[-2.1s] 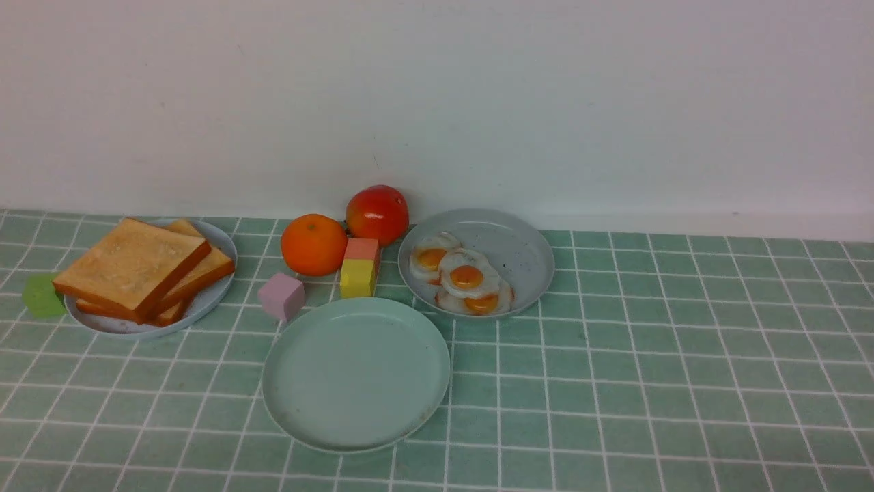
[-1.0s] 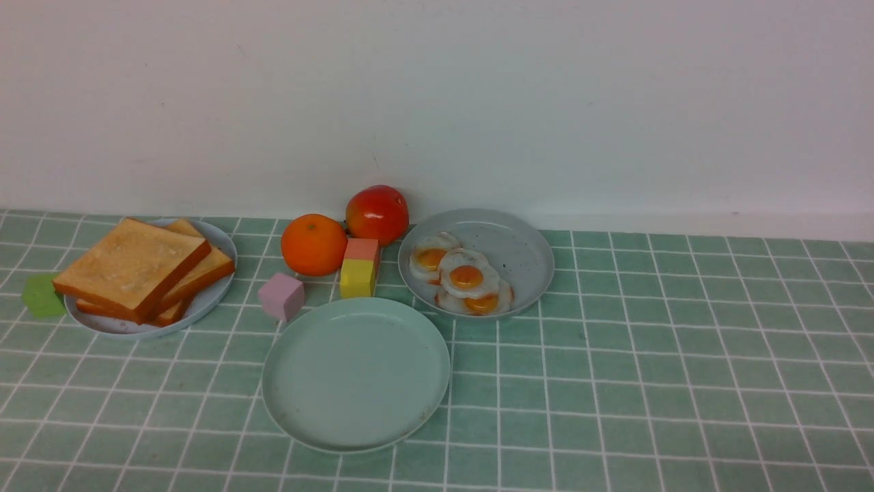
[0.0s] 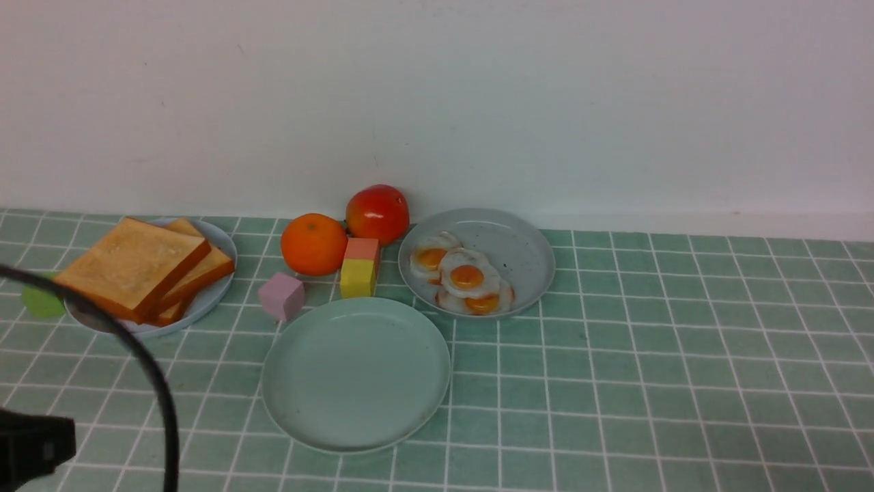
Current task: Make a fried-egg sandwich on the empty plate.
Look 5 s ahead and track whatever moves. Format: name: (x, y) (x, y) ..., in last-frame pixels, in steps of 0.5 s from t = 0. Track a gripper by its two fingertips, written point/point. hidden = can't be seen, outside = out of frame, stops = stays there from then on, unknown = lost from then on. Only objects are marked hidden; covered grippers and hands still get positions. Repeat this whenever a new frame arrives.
toast slice: (132, 268) (132, 268) (132, 268) (132, 268) (138, 268) (152, 268) (341, 355) (356, 384) stops
robot's left gripper: (41, 445)/(60, 442) (120, 421)/(137, 422) (137, 266)/(152, 268) (137, 249)/(168, 262) (155, 265)/(188, 281) (184, 250)/(190, 253) (374, 350)/(380, 355) (378, 342)/(413, 374) (286, 210)/(286, 210) (158, 362)/(158, 362) (166, 353)/(166, 353)
robot's right gripper: outside (873, 435)/outside (841, 369)/(843, 368) (859, 370)/(861, 369) (855, 370)/(858, 367) (847, 374)/(851, 371) (847, 383)/(852, 379) (839, 366)/(861, 350) (669, 276)/(692, 273) (523, 241)/(545, 237) (474, 243)/(497, 237)

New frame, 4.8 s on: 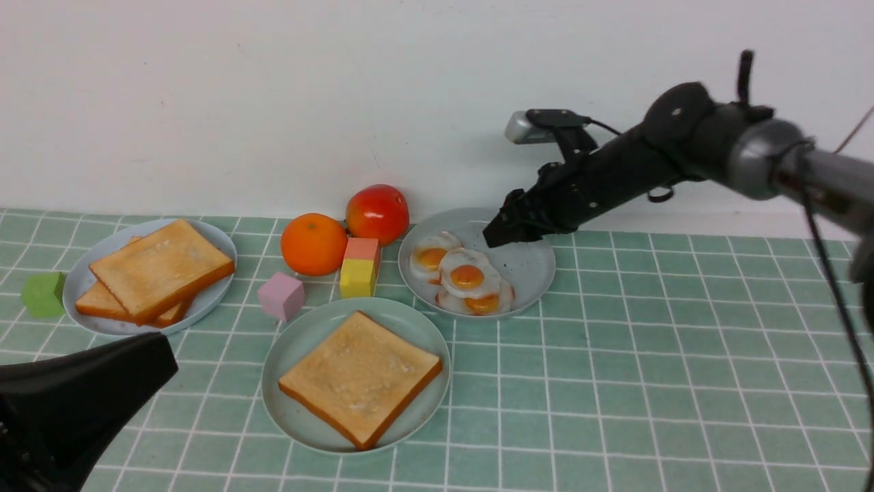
fried egg: (467, 275) (467, 275) (468, 277) (470, 280) (489, 275) (444, 304) (368, 363) (359, 374) stops
robot's left gripper: (165, 352)/(165, 352) (167, 355)/(167, 355) (167, 356)/(167, 356) (167, 356)/(167, 356) (161, 351)/(162, 352) (152, 345)/(155, 346) (154, 349)/(156, 350) (173, 387)/(177, 388) (217, 385)/(217, 385) (134, 280)/(140, 281) (135, 283)/(160, 307)
robot's right gripper: (488, 238)/(511, 233) (466, 250)/(489, 244) (467, 256)/(485, 252) (470, 261)/(479, 259) (493, 259)/(494, 258) (476, 243)/(479, 243) (369, 331)/(372, 330) (362, 330)/(395, 317) (599, 223)/(612, 216) (767, 342)/(768, 341) (789, 342)/(790, 340)

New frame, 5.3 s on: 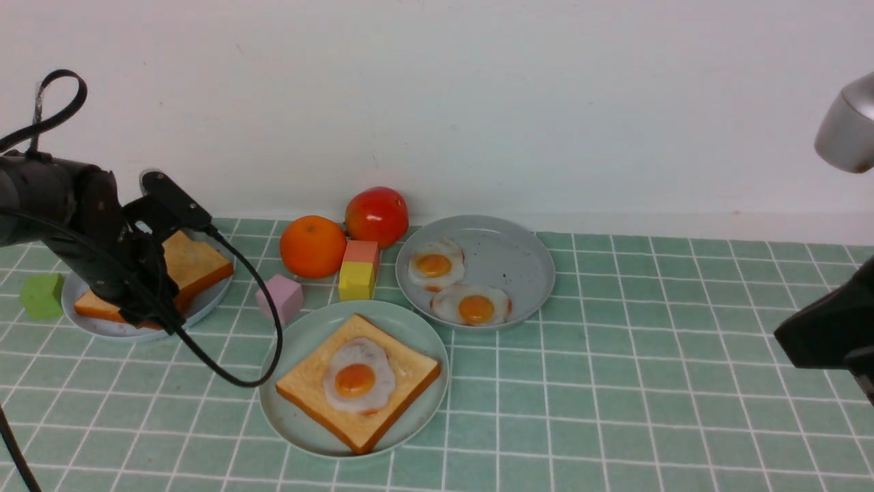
toast slice: (161, 271) (244, 302) (327, 333) (349, 348) (356, 359) (362, 371) stops
robot's left gripper: (142, 293)/(163, 315) (147, 275)/(151, 278) (326, 358)/(331, 362) (359, 393)/(363, 397) (354, 387)/(379, 411) (373, 299)/(380, 302) (233, 405)/(233, 405) (197, 436)/(197, 436) (202, 444)/(202, 444) stops
robot's right gripper: (788, 343)/(790, 341) (794, 354)/(797, 352) (792, 356)/(797, 352) (853, 369)/(858, 364) outside outside outside outside outside outside outside

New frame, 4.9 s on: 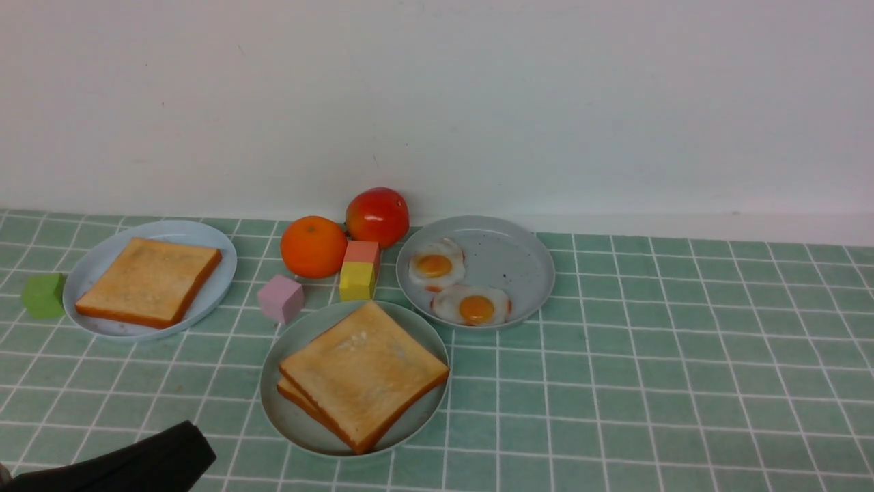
robot's left gripper: (203, 445)/(203, 445) (202, 444)/(203, 445) (139, 434)/(140, 435) outside stops

